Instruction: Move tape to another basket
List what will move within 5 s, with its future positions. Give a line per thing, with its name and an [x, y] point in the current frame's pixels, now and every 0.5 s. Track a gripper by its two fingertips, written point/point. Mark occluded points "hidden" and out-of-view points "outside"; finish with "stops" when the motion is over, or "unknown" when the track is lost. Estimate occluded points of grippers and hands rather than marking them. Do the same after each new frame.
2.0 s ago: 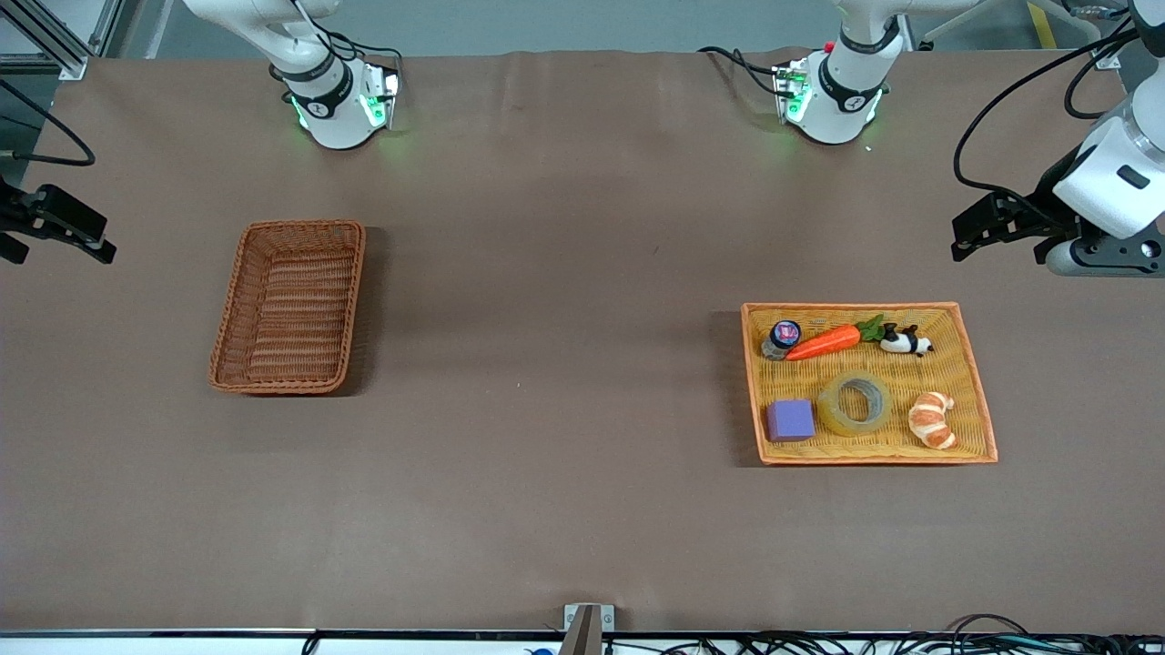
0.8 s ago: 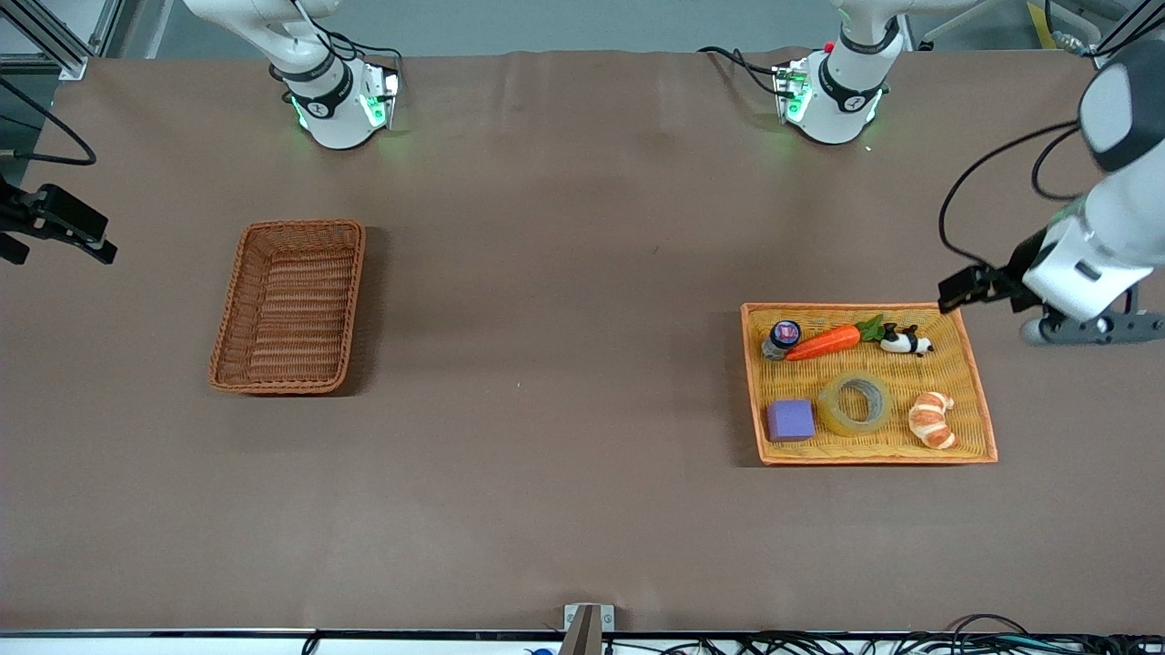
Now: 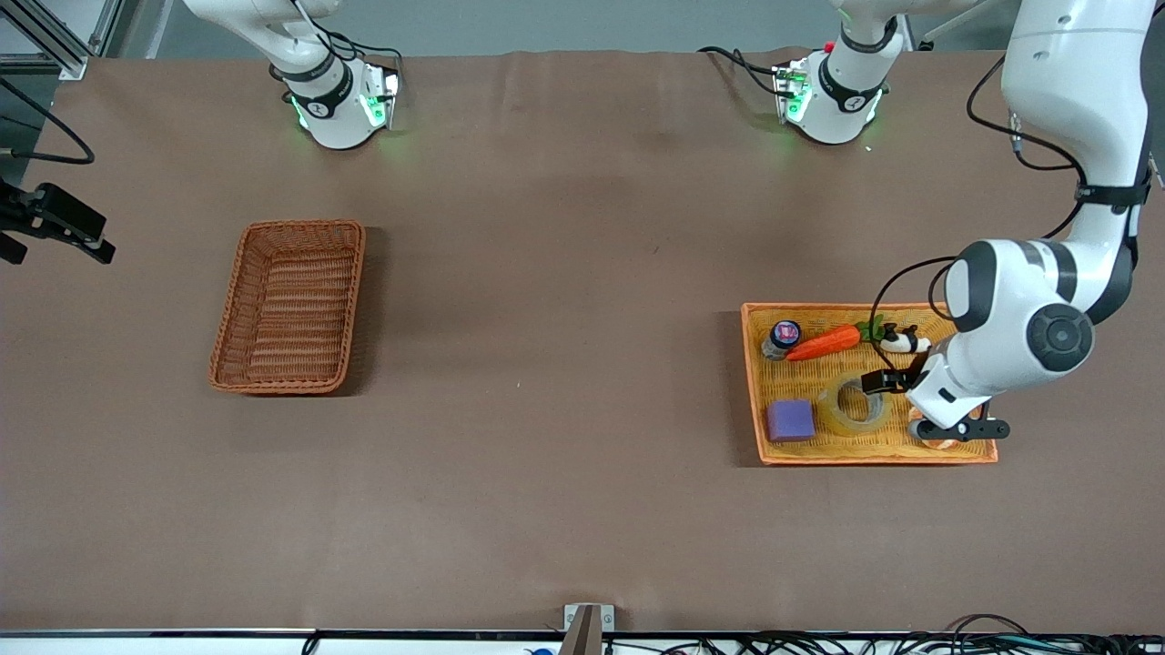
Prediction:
yellowish tape roll: [854, 404] [853, 404] [846, 409] [849, 408] [863, 380] [731, 359] [586, 346] [533, 337] [513, 339] [508, 349] [508, 349]
robot's left gripper: [869, 390]/[921, 389] [847, 399]/[896, 399] [846, 412]/[872, 411] [866, 412]/[878, 411] [895, 387]/[909, 389] [754, 370]/[768, 372] [609, 357]/[621, 359] [543, 341]/[554, 344] [535, 344]/[546, 346] [520, 347]/[545, 352] [549, 355]/[602, 358]
robot's right gripper: [26, 256]/[108, 256] [26, 257]/[108, 256] [26, 257]/[108, 256] [26, 257]/[108, 256] [25, 257]/[107, 256] [25, 257]/[107, 256] [17, 256]/[98, 257] [33, 277]/[114, 279] [150, 339]/[219, 335] [286, 359]/[344, 355] [374, 350]/[427, 348]

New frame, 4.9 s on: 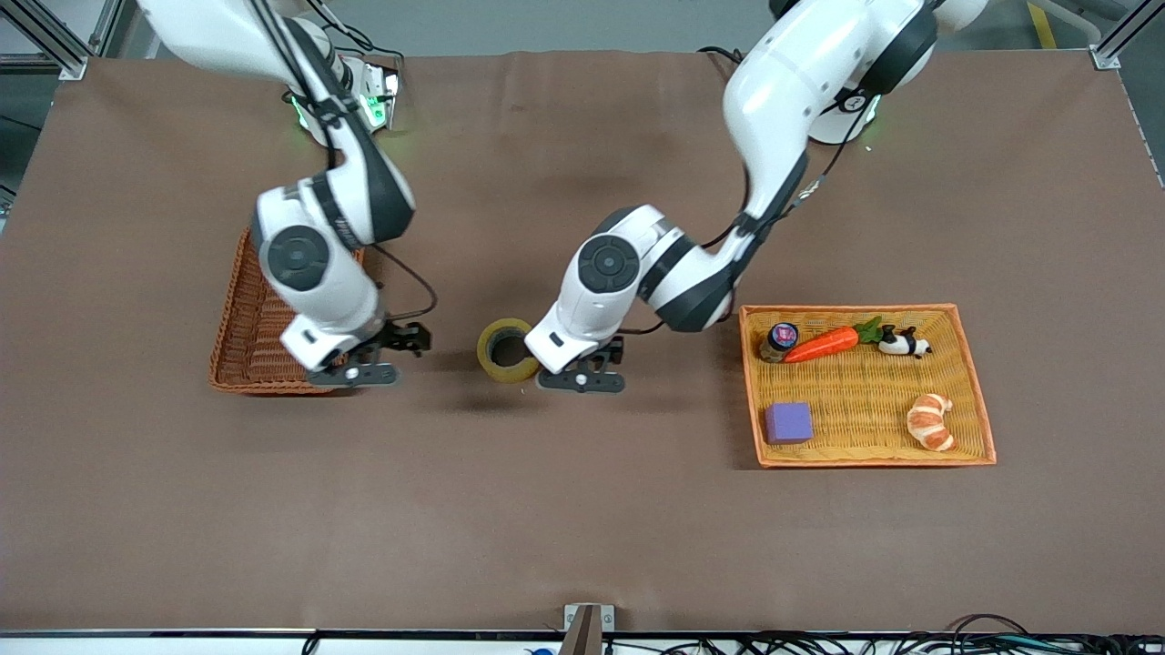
yellowish tape roll: [508, 349] [508, 349] [509, 350] [502, 352] [470, 353] [438, 355] [381, 336] [322, 316] [283, 299] [286, 299] [295, 302]
robot's left gripper: [542, 358]/[593, 362] [658, 361]/[719, 368] [806, 371]/[874, 365] [899, 330]/[972, 326] [915, 273]/[989, 270] [934, 275]/[1002, 270] [936, 273]/[1007, 268] [942, 267]/[1014, 263] [929, 263]/[1002, 262] [930, 264]/[1003, 264] [939, 261]/[1013, 264]
robot's right gripper: [364, 352]/[417, 351] [422, 344]/[473, 342] [456, 334]/[504, 334] [469, 334]/[509, 337] [478, 345]/[490, 347] [418, 353]/[429, 354] [258, 338]/[270, 337] [252, 312]/[263, 311] [259, 304]/[270, 302] [260, 303]/[271, 301] [242, 317]/[277, 311]

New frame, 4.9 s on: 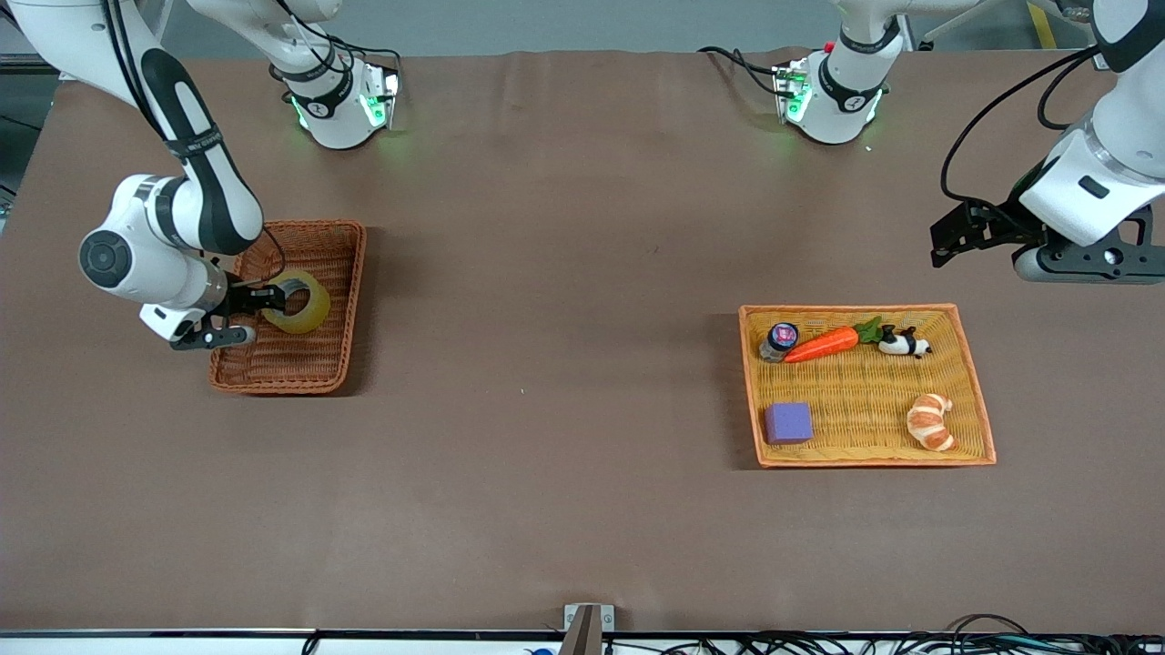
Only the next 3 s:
robot's right gripper: [252, 308]/[279, 305] [180, 346]/[235, 338] [87, 359]/[160, 349] [17, 284]/[98, 282] [6, 235]/[89, 236] [14, 238]/[96, 239] [17, 240]/[99, 240]

